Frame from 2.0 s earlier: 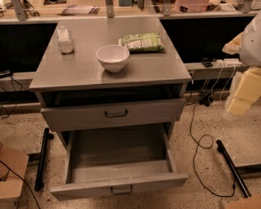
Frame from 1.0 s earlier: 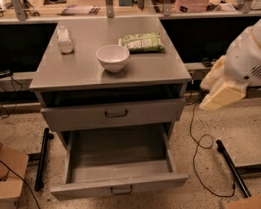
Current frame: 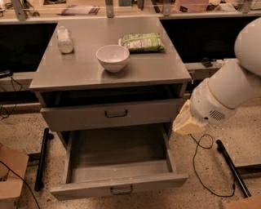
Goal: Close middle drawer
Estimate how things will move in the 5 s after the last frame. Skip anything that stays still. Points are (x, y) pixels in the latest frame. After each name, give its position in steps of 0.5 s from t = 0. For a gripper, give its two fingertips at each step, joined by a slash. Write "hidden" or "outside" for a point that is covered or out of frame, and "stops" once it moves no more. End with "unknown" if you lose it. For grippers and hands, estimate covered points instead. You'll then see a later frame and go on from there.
robot gripper: (173, 126)/(174, 131) (169, 139)/(170, 143) (165, 152)/(166, 156) (161, 163)/(162, 167) (158, 168)/(159, 171) (154, 173)/(156, 176) (149, 180)/(150, 183) (147, 187)/(149, 191) (147, 188)/(149, 193) (147, 188)/(149, 192) (147, 185)/(149, 189)

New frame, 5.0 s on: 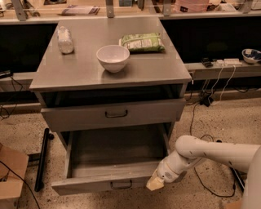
gray drawer with black handle: (118, 157) (118, 156) (118, 154) (118, 150) (118, 148) (118, 146) (117, 145) (117, 145) (117, 144) stops
robot gripper: (147, 185)/(149, 189) (147, 184)/(149, 188) (146, 179)/(148, 183) (145, 174)/(147, 177) (144, 169)/(146, 173) (144, 167)/(146, 171) (144, 167)/(146, 171) (144, 166)/(146, 170) (144, 166)/(146, 169) stops

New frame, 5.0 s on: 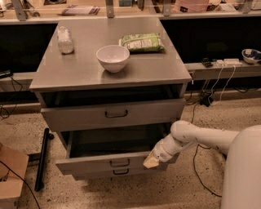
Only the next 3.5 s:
gray drawer with black handle: (117, 142) (117, 142) (117, 141) (117, 140) (117, 139) (117, 138) stops
robot gripper: (144, 164)/(146, 167) (143, 163)/(145, 167) (143, 162)/(145, 166) (143, 161)/(145, 164) (143, 159)/(145, 163) (142, 157)/(144, 160) (142, 155)/(144, 158) (142, 153)/(144, 157)

